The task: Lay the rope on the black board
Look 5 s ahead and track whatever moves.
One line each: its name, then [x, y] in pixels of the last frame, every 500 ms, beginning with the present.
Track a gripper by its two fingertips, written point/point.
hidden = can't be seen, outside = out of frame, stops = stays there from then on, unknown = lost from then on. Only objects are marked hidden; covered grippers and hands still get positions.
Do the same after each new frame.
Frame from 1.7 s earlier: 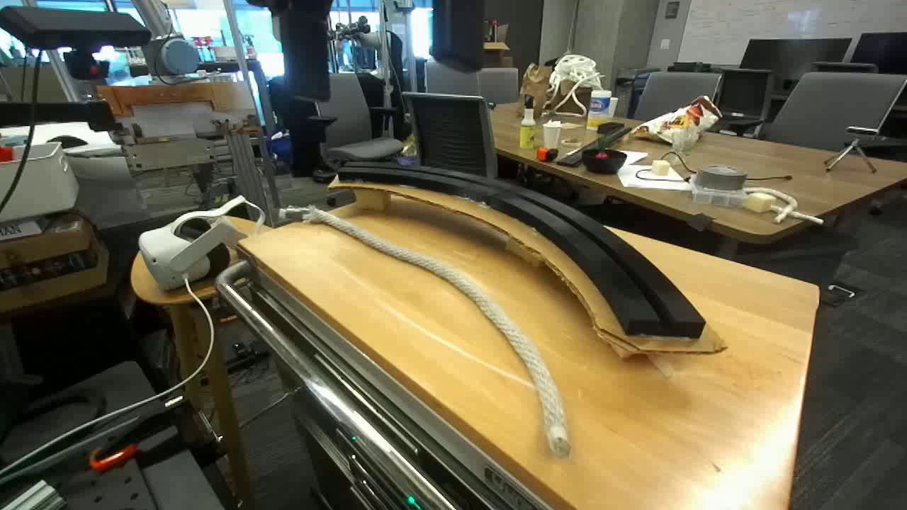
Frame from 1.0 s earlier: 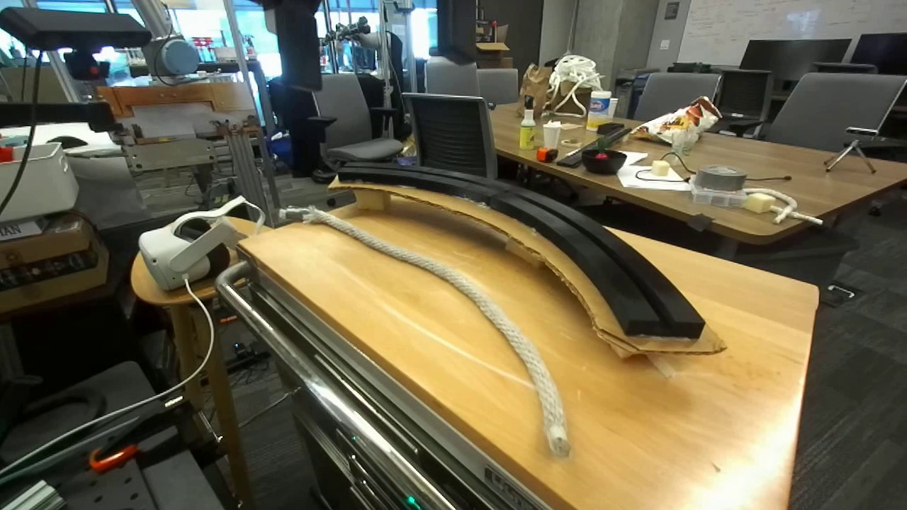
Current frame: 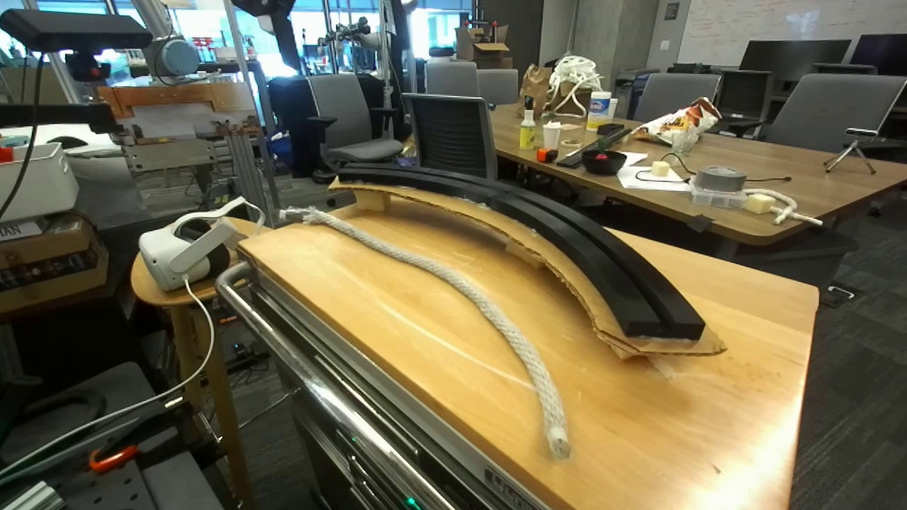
gripper: [403, 42]/[299, 64] [405, 9]/[326, 29] [379, 70]/[316, 75] [368, 89]/[311, 96] [369, 142]/[332, 153] [367, 156]/[331, 166] [340, 181]/[305, 192] [328, 199]/[293, 210] [330, 212]/[293, 222] [325, 222]/[306, 227] [330, 219]/[326, 220]

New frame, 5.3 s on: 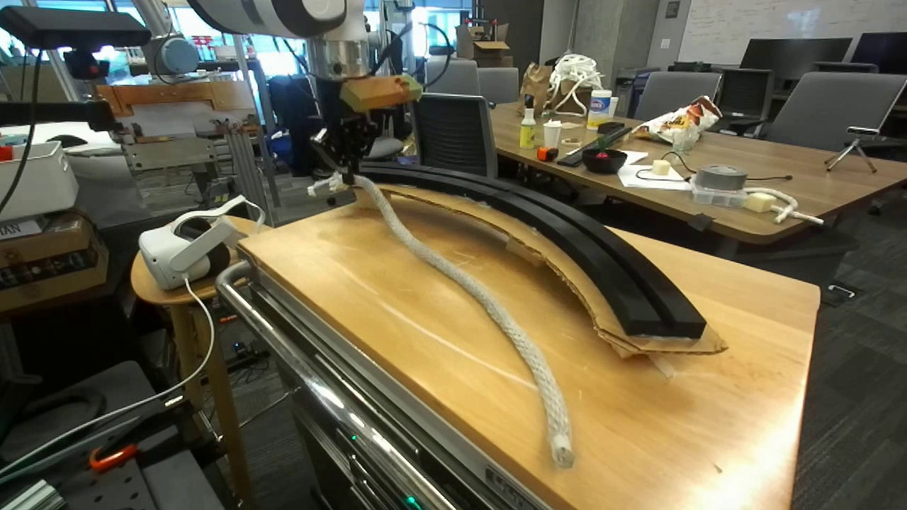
white braided rope: [466, 282] [469, 253] [470, 253] [471, 256] stops
gripper: [354, 182]/[350, 184] [400, 122]/[397, 124] [411, 145]/[408, 147] [402, 148]/[399, 148] [393, 150]/[389, 150] [384, 164]/[380, 164] [386, 168]/[383, 167] [396, 157]/[385, 157] [409, 81]/[371, 84] [404, 93]/[359, 95] [412, 96]/[367, 100]

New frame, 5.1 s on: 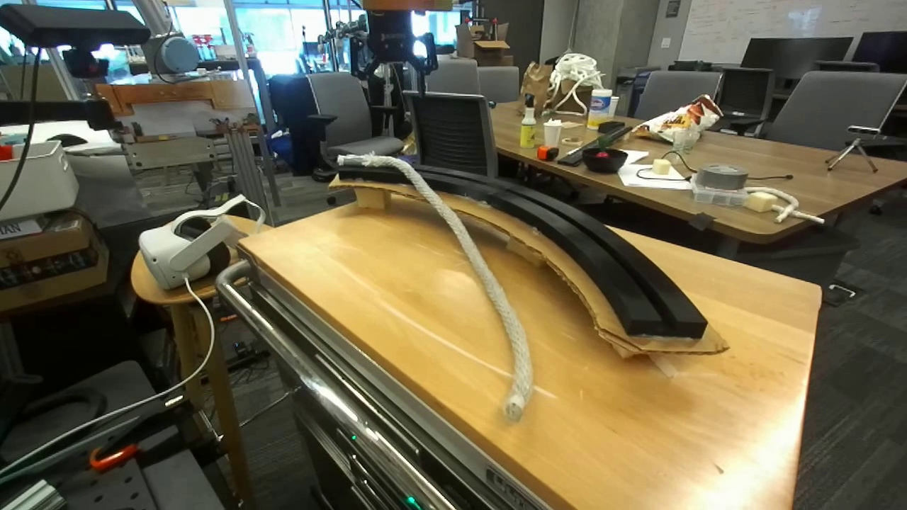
white braided rope: [475, 261] [475, 261] [475, 261] [475, 261] [475, 261] [475, 261] [475, 261] [475, 261] [475, 261] [475, 254] [475, 241]
gripper: [421, 99]/[376, 104] [449, 118]/[397, 123] [453, 142]/[399, 148] [455, 144]/[401, 151] [480, 177]/[418, 175] [478, 261]/[405, 246] [484, 284]/[409, 267] [520, 298]/[443, 291] [522, 322]/[456, 313] [513, 325]/[491, 321] [518, 304]/[508, 303]

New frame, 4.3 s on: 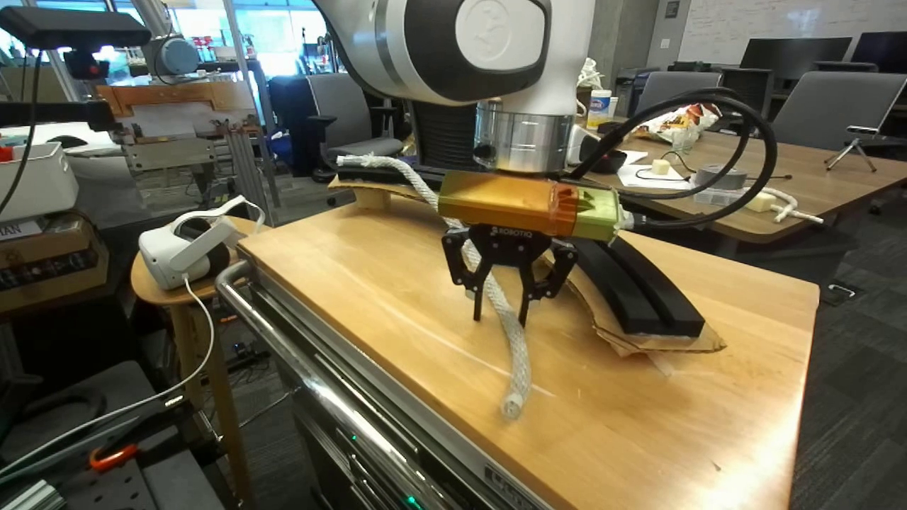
white braided rope: [475, 261] [475, 247] [475, 234] [475, 218] [475, 179] [474, 164] [473, 152] [482, 172] [478, 177] [464, 183] [462, 182]
gripper: [519, 325]/[476, 319] [507, 320]/[498, 319] [525, 250]/[516, 250] [540, 160]/[531, 161] [543, 100]/[535, 101] [534, 47]/[526, 48] [538, 44]/[530, 45] [550, 107]/[543, 109] [541, 142]/[533, 143] [535, 144]/[526, 143] [527, 157]/[519, 156]

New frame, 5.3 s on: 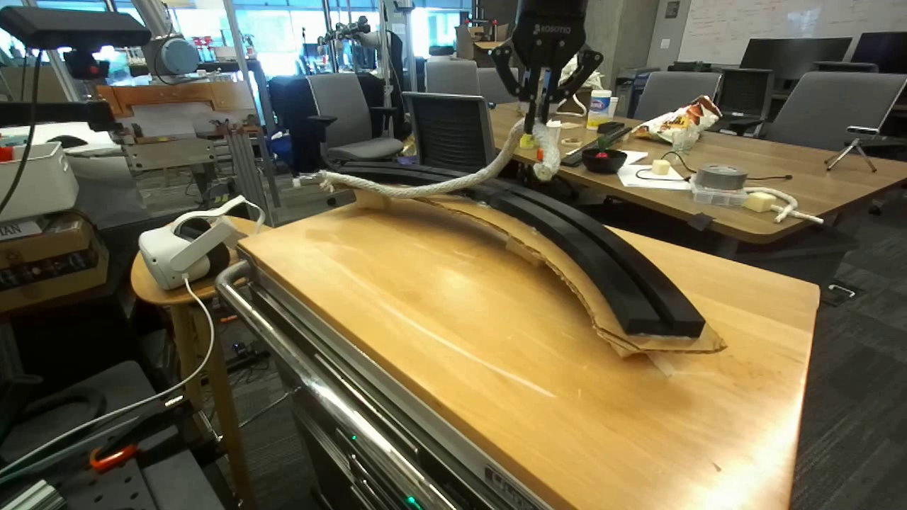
white braided rope: [461, 181] [469, 183] [480, 186] [494, 190] [505, 193] [512, 196] [514, 197] [512, 196] stops
gripper: [539, 136]/[531, 136] [554, 176]/[546, 175] [577, 207]/[569, 207] [589, 226]/[581, 225] [592, 232]/[584, 232] [603, 239]/[595, 239] [603, 239]/[595, 240] [600, 230]/[592, 230] [596, 227]/[588, 226] [586, 233]/[578, 232] [590, 237]/[582, 237]

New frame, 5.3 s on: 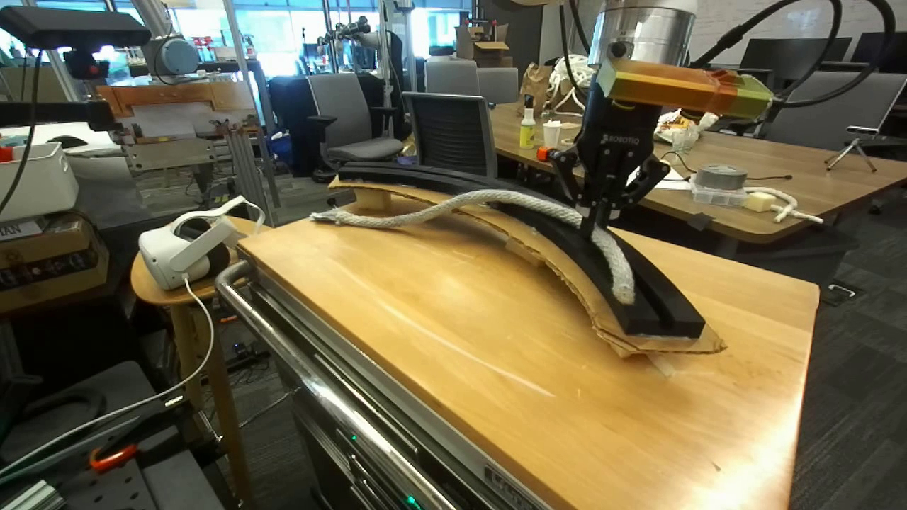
gripper: [596, 241]/[588, 240] [607, 242]/[589, 241] [583, 155]/[528, 149] [571, 126]/[504, 117] [499, 113]/[435, 113] [453, 115]/[390, 115] [467, 114]/[414, 117] [473, 111]/[425, 115] [435, 110]/[392, 121] [403, 155]/[353, 166] [404, 146]/[368, 166]

